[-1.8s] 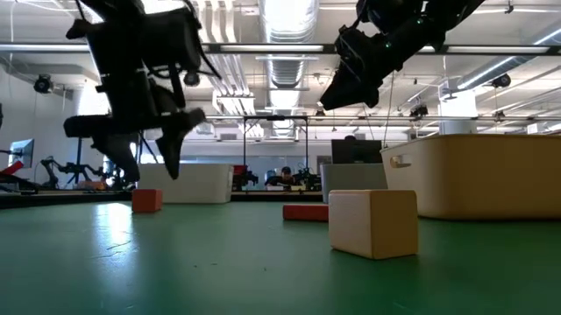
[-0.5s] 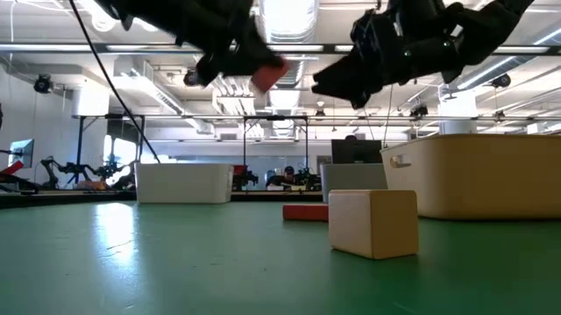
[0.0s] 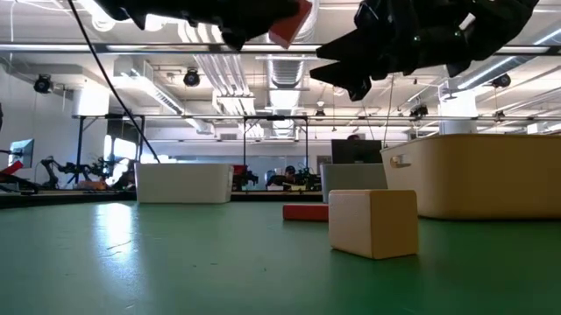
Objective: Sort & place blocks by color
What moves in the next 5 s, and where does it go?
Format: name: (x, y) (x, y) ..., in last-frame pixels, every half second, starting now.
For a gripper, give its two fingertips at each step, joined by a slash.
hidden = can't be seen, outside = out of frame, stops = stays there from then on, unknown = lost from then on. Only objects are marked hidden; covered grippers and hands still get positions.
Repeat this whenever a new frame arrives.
red cube block: (290, 22) (284, 14) (280, 14) (280, 15) (282, 12) (289, 4) (291, 8) (320, 36) (430, 115) hidden hidden
robot's left gripper: (294, 20)/(295, 12) (291, 5)/outside (288, 5)/outside (287, 6)/outside outside outside outside (297, 13)/outside (292, 21)/outside (289, 42)/(295, 25) (284, 79)/(288, 58)
robot's right gripper: (316, 55)/(310, 74) (320, 52)/(316, 70) (319, 51)/(315, 68) (317, 55)/(315, 70) (307, 39)/(309, 56) (293, 14)/(290, 34) (291, 2)/(289, 18) (298, 26)/(297, 33) (467, 125)/(462, 129) (512, 160)/(493, 164) (438, 128)/(433, 134)

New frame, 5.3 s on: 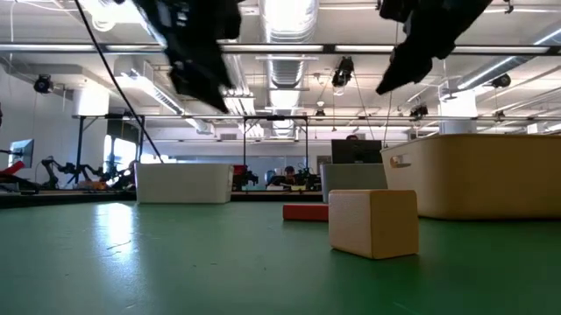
grey block: hidden hidden hidden hidden hidden hidden (229, 83) (319, 5) (313, 4) stops
robot's left gripper: (229, 109)/(233, 87) outside outside outside outside outside (232, 75)/(231, 75) outside outside outside outside
robot's right gripper: (387, 81)/(380, 94) (383, 80)/(373, 90) (381, 81)/(371, 91) (380, 79)/(370, 89) (380, 79)/(370, 89) (380, 79)/(370, 89) (392, 26)/(376, 43) outside (364, 14)/(360, 30) outside/(327, 12) outside

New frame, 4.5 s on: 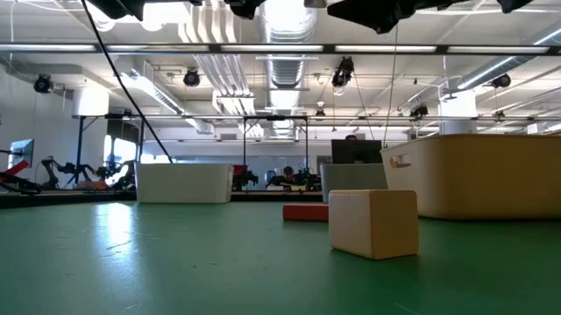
grey block: (316, 1) (314, 2) (313, 3) hidden hidden (336, 47) (358, 119) (330, 133) (276, 114) hidden hidden
robot's left gripper: outside outside outside outside outside outside (251, 31)/(258, 32) (215, 84)/(226, 89) (192, 90)/(207, 82) (183, 64)/(197, 53) (183, 59)/(196, 48)
robot's right gripper: outside/(327, 12) outside outside outside outside (328, 37)/(332, 52) (347, 115)/(364, 122) (326, 142)/(335, 146) (277, 103)/(283, 112) (223, 123)/(232, 135) (210, 134)/(222, 150)

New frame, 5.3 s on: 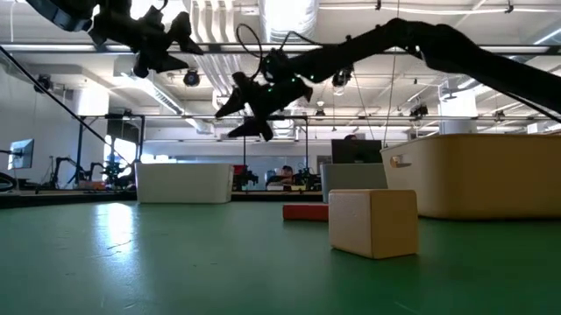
long red block: (309, 213) (309, 213) (309, 213) (309, 213) (309, 213) (309, 213) (309, 213) (309, 213) (310, 210) (319, 172) (342, 40)
robot's left gripper: (186, 65)/(200, 53) (190, 76)/(203, 65) (214, 49)/(221, 37) (217, 9)/outside (242, 7)/outside (260, 35)/(258, 8) (291, 97)/(286, 76) (316, 181)/(311, 178) (300, 208)/(298, 209) (310, 173)/(309, 173) (328, 51)/(329, 46)
robot's right gripper: (219, 117)/(230, 134) (231, 80)/(241, 97) (218, 74)/(220, 92) (264, 15)/(254, 45) (337, 50)/(328, 79) (392, 78)/(383, 106) (400, 78)/(394, 101) (397, 74)/(390, 97) (395, 79)/(389, 100) (383, 68)/(376, 86) (363, 10)/(356, 29)

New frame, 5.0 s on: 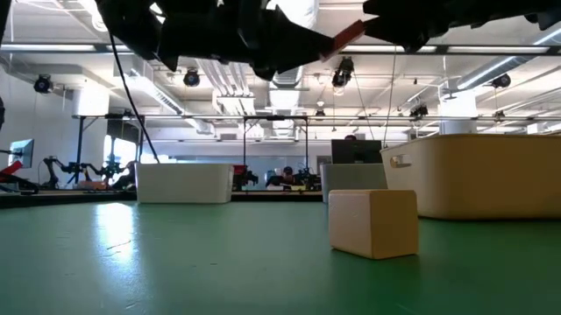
long red block: (342, 40) (346, 22) (344, 19) (343, 24) (403, 63) (506, 123) hidden hidden hidden hidden hidden
robot's left gripper: (328, 51)/(329, 46) (331, 32)/(333, 25) (331, 27)/(333, 20) (331, 32)/(334, 23) (327, 49)/(332, 37) (316, 46)/(323, 38) (315, 46)/(322, 39) (315, 52)/(322, 38) (320, 32)/(323, 3) (292, 70)/(294, 41) (267, 17)/outside
robot's right gripper: (363, 10)/(356, 29) outside/(348, 19) outside/(342, 11) (342, 4)/(342, 12) (353, 26)/(353, 36) (486, 117)/(491, 120) (486, 143)/(493, 140) (424, 106)/(430, 108) (381, 73)/(384, 79) (363, 26)/(356, 46) (430, 82)/(368, 107)

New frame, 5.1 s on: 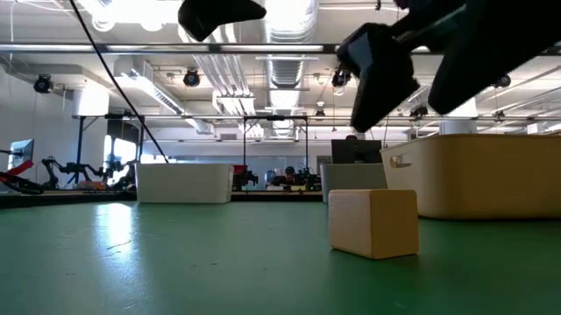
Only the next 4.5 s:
tan cube block: (373, 223) (370, 209) (364, 141) (358, 72) hidden hidden hidden hidden hidden hidden
robot's left gripper: (263, 13)/outside (262, 3)/outside (261, 0)/outside outside (256, 39)/(256, 32) (251, 75)/(257, 75) (247, 77)/(256, 75) (248, 87)/(257, 81) (165, 120)/(162, 94) outside
robot's right gripper: (433, 108)/(364, 128) (403, 264)/(334, 239) (373, 212)/(347, 208) (358, 76)/(345, 84) (332, 119)/(332, 119) (351, 156)/(354, 156) (343, 159)/(352, 160) (333, 111)/(341, 119) (326, 62)/(331, 75) (322, 62)/(326, 78)

